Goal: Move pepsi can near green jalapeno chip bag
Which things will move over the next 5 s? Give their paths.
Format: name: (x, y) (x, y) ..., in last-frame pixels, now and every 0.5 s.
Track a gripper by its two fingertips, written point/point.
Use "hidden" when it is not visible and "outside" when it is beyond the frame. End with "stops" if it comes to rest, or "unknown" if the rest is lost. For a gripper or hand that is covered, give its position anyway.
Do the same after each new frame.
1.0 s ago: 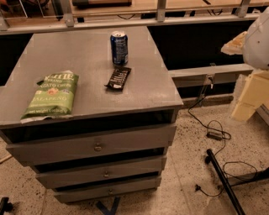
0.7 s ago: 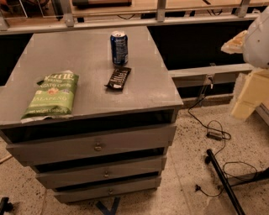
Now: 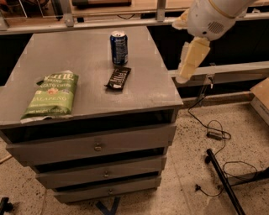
blue pepsi can: (119, 48) (119, 48) (119, 48) (119, 48) (119, 48) (119, 48) (119, 48) (119, 45) (112, 43) (98, 49) (91, 51)
robot gripper: (180, 81)/(173, 25) (164, 66)/(158, 15) (159, 63)/(154, 10) (142, 54)/(149, 8) (122, 50)/(141, 16) (112, 50)/(128, 28) (109, 49)/(120, 33) (111, 45)/(117, 36) (103, 43)/(108, 35) (89, 49)/(94, 40) (83, 52)/(88, 42)

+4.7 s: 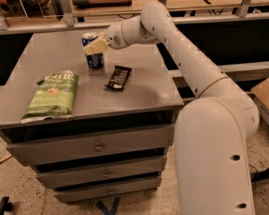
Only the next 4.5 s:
blue pepsi can: (93, 50) (91, 51) (88, 53) (82, 54) (78, 55) (77, 56) (78, 60) stops
robot gripper: (84, 51)/(89, 42) (82, 52)/(87, 43) (79, 54)/(84, 44) (73, 56)/(79, 45) (69, 57)/(74, 45) (67, 59)/(73, 43) (66, 63)/(74, 39) (69, 66)/(79, 34) (78, 68)/(91, 35) (86, 71)/(103, 37)

